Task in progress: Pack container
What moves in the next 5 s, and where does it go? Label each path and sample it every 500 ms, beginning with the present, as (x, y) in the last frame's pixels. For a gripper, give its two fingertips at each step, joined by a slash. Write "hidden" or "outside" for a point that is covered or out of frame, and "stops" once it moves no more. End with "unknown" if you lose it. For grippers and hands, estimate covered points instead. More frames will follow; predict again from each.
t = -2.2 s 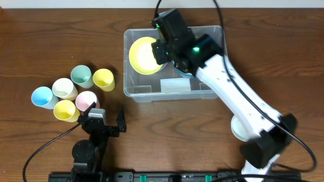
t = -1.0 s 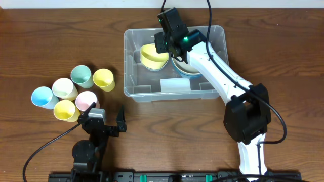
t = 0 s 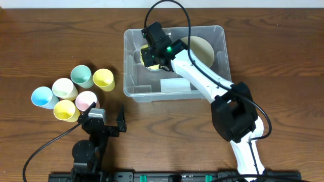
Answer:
small white bowl: (247, 126) (247, 126) (247, 126) (247, 126) (247, 126) (247, 126) (247, 126) (245, 124) (250, 116) (255, 101) (238, 77)
robot's right gripper: (149, 56)/(150, 56) (141, 66)/(141, 66) (154, 53)/(171, 48) (215, 59)/(245, 60) (253, 90)/(285, 103) (257, 109)/(276, 130) (261, 117)/(271, 134) (258, 125)/(262, 131) (258, 129)/(259, 130) (260, 122)/(260, 122) (287, 75)/(287, 75)

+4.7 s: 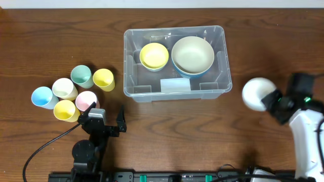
small white bowl: (259, 94) (224, 66) (185, 49) (154, 49) (153, 53) stops
robot's right gripper: (269, 107)/(269, 107) (271, 56)/(271, 56) (189, 48)/(189, 48) (169, 47)/(169, 47) (162, 47)/(170, 47) (156, 53)/(175, 52) (173, 47)/(200, 46) (253, 51)/(285, 61) (256, 57)/(287, 66) stops

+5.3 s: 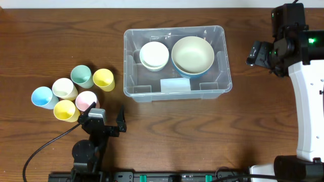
robot's left gripper: (96, 103)/(122, 105) (100, 103)/(127, 111) (87, 82)/(118, 85) (93, 82)/(119, 80) (88, 80)/(113, 74) (94, 88)/(113, 78) (94, 86)/(109, 77) (94, 86)/(110, 78) (91, 85)/(106, 75) (88, 87)/(101, 76) (91, 86)/(101, 78)

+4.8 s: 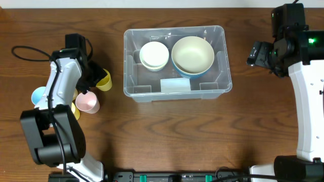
yellow cup: (102, 80) (103, 78) (106, 79) (116, 66) (150, 69) (169, 78) (172, 82) stops
robot's left gripper: (89, 88)/(101, 78) (96, 84)/(98, 83) (99, 85)/(100, 85) (90, 65)/(90, 64) (154, 63)/(154, 64) (161, 77)/(162, 77) (163, 83)/(164, 84) (159, 82)/(172, 86) (144, 61)/(162, 65) (81, 55)/(99, 50) (86, 73)/(101, 69)

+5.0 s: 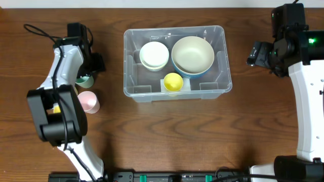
mint green cup: (82, 76) (84, 73) hidden hidden (174, 82) stops
pink cup: (88, 102) (88, 102) (88, 102) (88, 102) (88, 102) (88, 102) (88, 102) (87, 102) (87, 102) (87, 102) (106, 86)
robot's left gripper: (86, 73)/(101, 69) (94, 74)/(95, 74) (123, 50)/(124, 50) (178, 77)/(179, 77) (174, 79)/(184, 84) (159, 68)/(173, 73) (91, 79)/(108, 76) (91, 95)/(105, 91) (88, 99)/(101, 95) (95, 99)/(97, 98) (97, 96)/(97, 95)

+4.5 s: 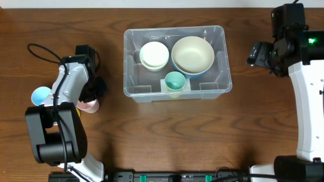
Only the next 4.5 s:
pink cup: (87, 102) (106, 86) (125, 69) (153, 58) hidden hidden hidden (174, 78) stops
robot's left gripper: (95, 99)/(97, 98) (97, 96)/(97, 95) (115, 63)/(116, 62) (164, 57)/(164, 57) (178, 72)/(178, 72) (183, 81)/(184, 81) (174, 77)/(190, 84) (128, 66)/(147, 69) (66, 66)/(84, 59) (68, 86)/(81, 78)

